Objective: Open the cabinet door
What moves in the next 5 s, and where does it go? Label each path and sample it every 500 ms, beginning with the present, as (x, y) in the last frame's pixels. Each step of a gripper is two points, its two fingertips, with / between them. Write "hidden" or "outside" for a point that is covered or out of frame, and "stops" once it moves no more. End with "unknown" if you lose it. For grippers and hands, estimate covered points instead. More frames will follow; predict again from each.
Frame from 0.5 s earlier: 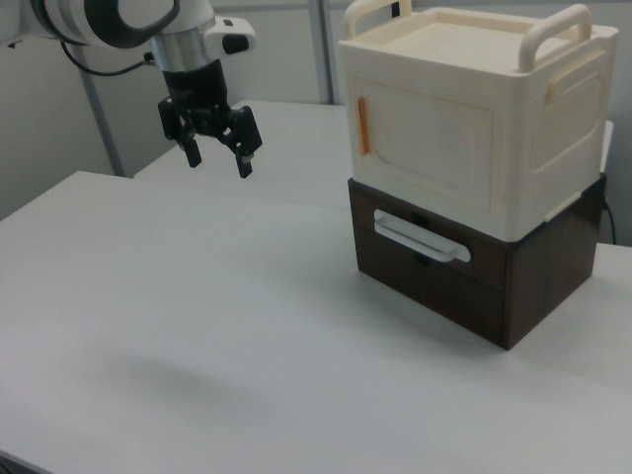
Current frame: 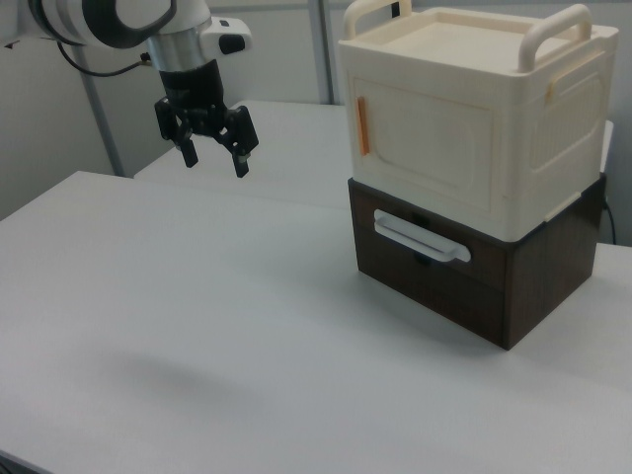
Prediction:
cream cabinet door with copper handle: (423, 146) (423, 146) (423, 146) (423, 146) (423, 146) (423, 146) (423, 146) (423, 146) (422, 147) (416, 150) (411, 156)
gripper: (243, 174)/(196, 166) (243, 175)/(196, 167) (259, 165)/(213, 159) (299, 122)/(256, 119) (323, 112)/(293, 107) (349, 110)/(328, 106) (364, 102)/(343, 98) (365, 103)/(358, 101) (364, 103)/(358, 102) (345, 116)/(339, 115) (345, 148)/(319, 140)

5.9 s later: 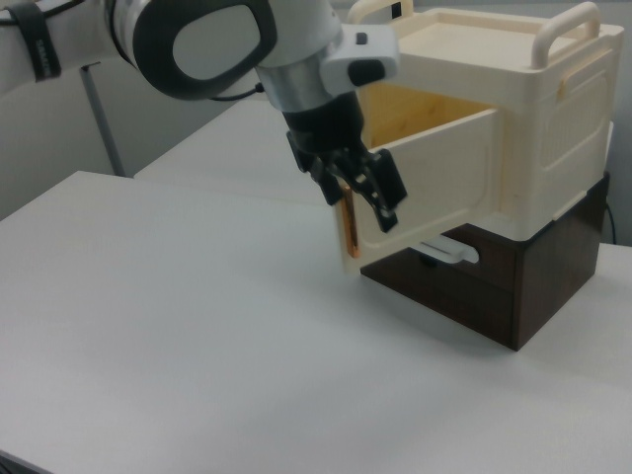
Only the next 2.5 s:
cream cabinet door with copper handle: (418, 188) (449, 205) (469, 214) (475, 215) stops
gripper: (391, 225)/(341, 202) (435, 246)/(377, 218) (372, 166)/(316, 140) (249, 130)/(206, 109) (210, 163)/(169, 148) (214, 174)/(173, 164)

